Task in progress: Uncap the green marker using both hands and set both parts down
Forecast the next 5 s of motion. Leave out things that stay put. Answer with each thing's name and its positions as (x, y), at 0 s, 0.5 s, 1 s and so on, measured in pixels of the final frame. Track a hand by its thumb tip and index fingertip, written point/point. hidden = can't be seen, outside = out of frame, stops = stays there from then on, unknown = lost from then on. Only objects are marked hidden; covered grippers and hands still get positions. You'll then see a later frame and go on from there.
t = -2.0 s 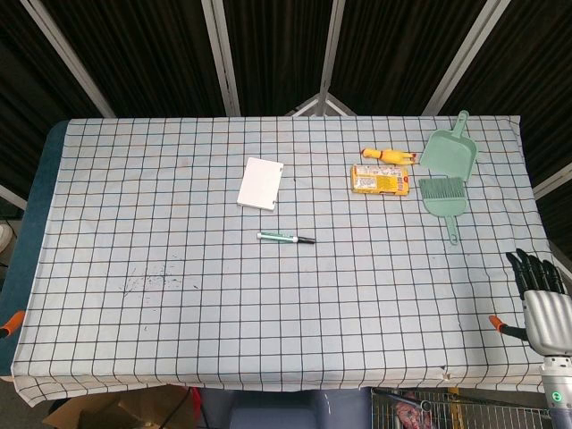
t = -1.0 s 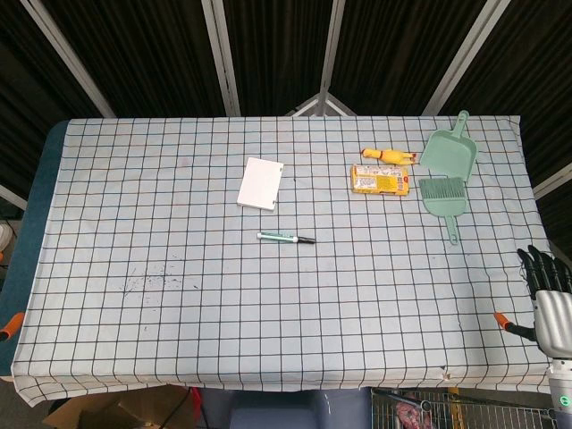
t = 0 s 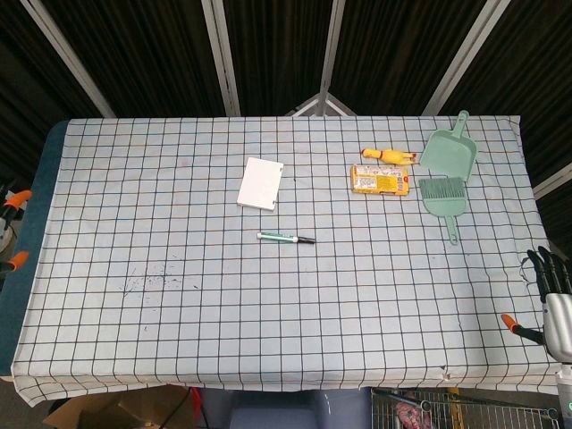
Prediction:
left robot hand: (27, 253)/(30, 193) (98, 202)/(108, 151) (154, 183)/(163, 145) (202, 224)/(207, 191) (237, 239)/(245, 206) (257, 243)/(268, 214) (268, 244)/(277, 219) (269, 242)/(278, 221) (271, 243)/(278, 227) (272, 242)/(277, 230) (275, 241)/(279, 233)
right robot hand: (502, 315)/(528, 250) (499, 316)/(521, 252) (494, 314)/(513, 251) (492, 312)/(508, 250) stops

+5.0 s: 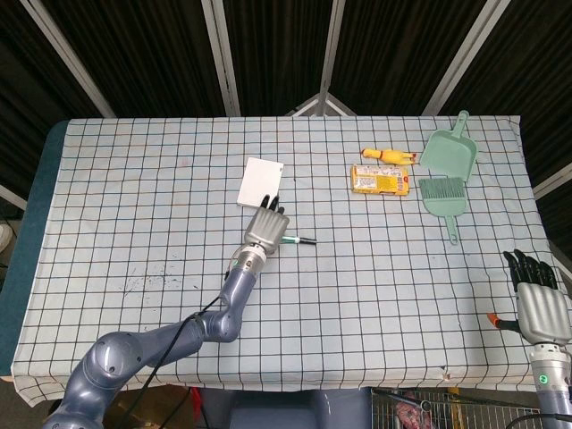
green marker body: (282, 239) (282, 235) (288, 221) (293, 203) (273, 194) (248, 194) (252, 197) (268, 203) (276, 203) (286, 208) (299, 214)
black marker cap: (308, 241) (308, 240) (316, 226) (324, 208) (306, 196) (280, 197) (284, 201) (299, 206) (307, 206) (316, 212) (331, 218)
left robot hand: (275, 241)/(279, 233) (277, 239)/(280, 230) (282, 224)/(285, 216) (284, 206)/(287, 198) (262, 198)/(265, 189) (237, 199)/(240, 189) (242, 202)/(245, 192) (258, 206)/(261, 197) (266, 207)/(269, 198) (276, 212)/(279, 203) (290, 218)/(293, 209)
right robot hand: (489, 315)/(504, 252) (489, 315)/(504, 253) (488, 315)/(502, 254) (483, 314)/(496, 254) (484, 310)/(499, 249) (481, 290)/(495, 229) (466, 250)/(471, 182) (425, 251)/(422, 190) (395, 245)/(392, 192) (374, 243)/(373, 205) (363, 235)/(366, 211)

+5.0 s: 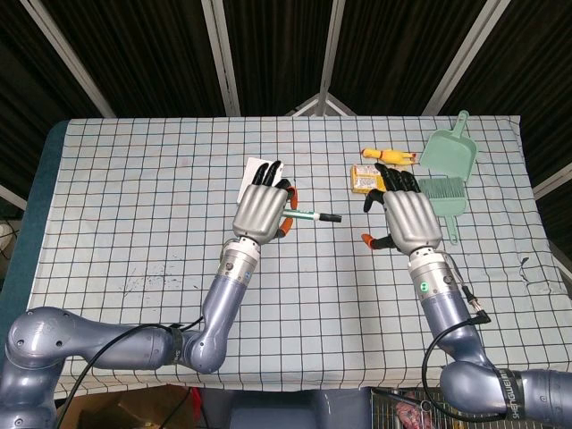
green marker body: (299, 214) (310, 220) (315, 224) (319, 225) (322, 226) (324, 226) (321, 225) (315, 222) (286, 226) (269, 232) (267, 238)
black marker cap: (331, 218) (340, 224) (346, 228) (350, 229) (353, 230) (354, 230) (356, 230) (363, 230) (378, 232) (379, 241) (374, 248)
left robot hand: (290, 218)/(293, 209) (299, 223)/(302, 214) (306, 227)/(308, 218) (309, 228)/(312, 219) (313, 229)/(315, 220) (314, 230)/(316, 221) (311, 229)/(314, 220) (304, 225)/(307, 216) (276, 229)/(278, 221) (259, 234)/(262, 224) (252, 236)/(260, 215)
right robot hand: (363, 235)/(366, 211) (357, 235)/(360, 215) (355, 234)/(357, 217) (352, 235)/(354, 220) (350, 236)/(352, 222) (352, 235)/(354, 225) (356, 234)/(359, 226) (364, 234)/(367, 226) (379, 236)/(382, 228) (381, 247)/(385, 232) (392, 259)/(396, 209)

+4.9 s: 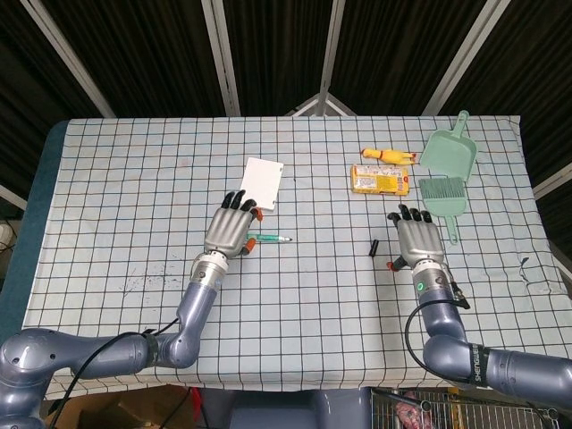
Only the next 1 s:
left robot hand: (254, 239)/(260, 220) (247, 225)/(257, 194) (122, 239)/(130, 201)
right robot hand: (388, 264)/(391, 216) (408, 239)/(416, 179) (486, 253)/(497, 190)

